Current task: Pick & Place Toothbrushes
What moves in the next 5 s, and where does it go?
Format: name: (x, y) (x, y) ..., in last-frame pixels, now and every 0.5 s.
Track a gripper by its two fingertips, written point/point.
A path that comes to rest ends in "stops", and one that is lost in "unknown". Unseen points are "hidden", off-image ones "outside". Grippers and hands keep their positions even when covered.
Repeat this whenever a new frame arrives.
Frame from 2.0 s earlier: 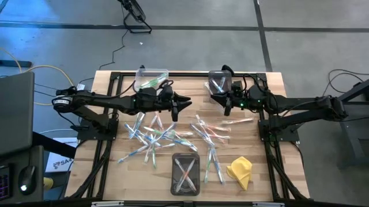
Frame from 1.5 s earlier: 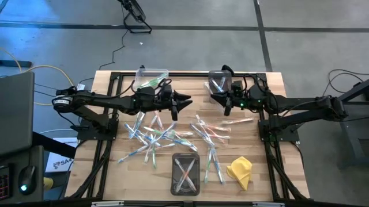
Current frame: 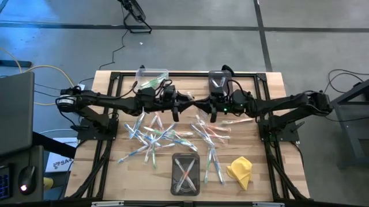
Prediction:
wrapped orange toothbrush: (197, 107) (197, 107) (198, 108) (197, 108) (194, 116) (190, 137) (188, 156) (188, 169) (187, 173) stops
robot's left gripper: (194, 98)/(195, 101) (195, 99)/(195, 99) (195, 100)/(195, 100) (195, 101)/(195, 101) (192, 109)/(192, 109) (190, 130)/(190, 130) (183, 144)/(183, 144) (187, 161)/(187, 161) (186, 164)/(186, 164) (184, 164)/(184, 164) (184, 166)/(187, 167)
robot's right gripper: (193, 103)/(193, 103) (193, 103)/(193, 103) (193, 109)/(193, 106) (203, 109)/(199, 104) (207, 97)/(205, 94) (211, 106)/(208, 103) (211, 107)/(208, 104) (210, 106)/(207, 103) stops

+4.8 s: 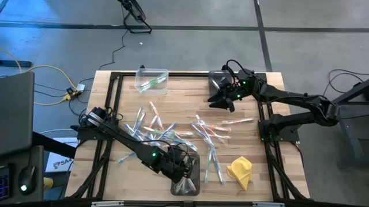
robot's left gripper: (185, 166)/(185, 166) (182, 165)/(187, 167) (184, 161)/(189, 163) (191, 143)/(192, 145) (200, 124)/(200, 125) (200, 116)/(201, 116) (194, 108)/(195, 108) (182, 106)/(182, 107) (170, 104)/(170, 104) (167, 105)/(168, 106) (167, 106)/(167, 106)
robot's right gripper: (209, 105)/(207, 101) (208, 105)/(207, 101) (209, 107)/(208, 102) (211, 111)/(211, 108) (211, 110)/(210, 106) (210, 108)/(210, 105) (210, 107)/(211, 104) (208, 106)/(210, 103) (207, 106)/(209, 102) (206, 110)/(209, 106) (209, 132)/(211, 129)

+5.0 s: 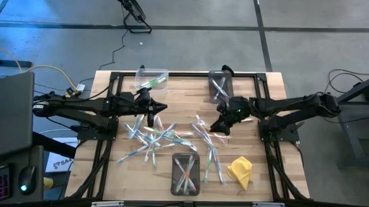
wrapped blue toothbrush: (217, 164) (217, 164) (217, 164) (217, 164) (217, 164) (217, 164) (217, 164) (217, 164) (217, 165) (217, 164) (216, 156)
robot's right gripper: (209, 132)/(211, 129) (209, 129)/(209, 128) (207, 119)/(207, 119) (221, 133)/(221, 133) (223, 149)/(223, 149) (218, 157)/(224, 153) (218, 164)/(223, 162) (216, 167)/(221, 164) (217, 166)/(220, 165) (218, 165)/(218, 165) (219, 161)/(219, 161)

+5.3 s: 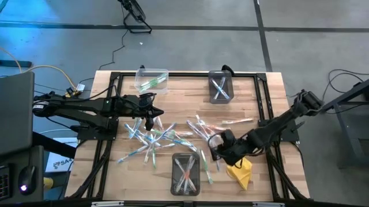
wrapped blue toothbrush: (216, 152) (216, 123) (217, 94) (218, 76) (217, 81) (216, 85) stops
robot's right gripper: (215, 150)/(215, 150) (210, 118)/(210, 118) (214, 95)/(214, 95) (219, 77)/(219, 77) (218, 79)/(218, 79) (216, 83)/(216, 83) (214, 84)/(219, 83) (211, 85)/(215, 84) (205, 99)/(207, 98) (202, 115)/(203, 114) (203, 135)/(205, 133)

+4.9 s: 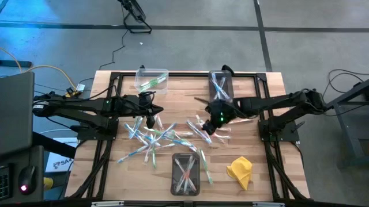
wrapped green toothbrush: (206, 166) (206, 166) (206, 166) (206, 166) (206, 166) (206, 166) (206, 166) (208, 164) (209, 161) stops
robot's right gripper: (202, 130)/(204, 129) (206, 145)/(208, 144) (202, 151)/(203, 151) (203, 155)/(203, 155) (206, 168)/(206, 168) (205, 168)/(205, 168) (205, 167)/(205, 167) (211, 161)/(211, 161) (210, 157)/(210, 157) (212, 160)/(212, 159) (210, 162)/(215, 159)

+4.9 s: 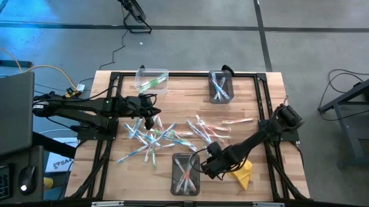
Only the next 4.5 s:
wrapped green toothbrush: (210, 160) (209, 161) (208, 161) (209, 158) (212, 152) (212, 144) (204, 124) (197, 108) (192, 95) (187, 82)
robot's left gripper: (161, 110)/(161, 111) (161, 110)/(161, 111) (161, 110)/(161, 111) (161, 110)/(161, 111) (161, 110)/(161, 111) (165, 110)/(165, 111) (167, 105)/(167, 105) (166, 88)/(167, 89) (171, 84)/(171, 84) (171, 77)/(171, 77)
robot's right gripper: (210, 162)/(214, 159) (211, 162)/(214, 160) (212, 160)/(213, 160) (213, 159)/(214, 159) (215, 156)/(215, 156) (211, 140)/(212, 140) (206, 122)/(206, 122) (195, 104)/(195, 103) (186, 87)/(186, 87) (186, 83)/(187, 83)

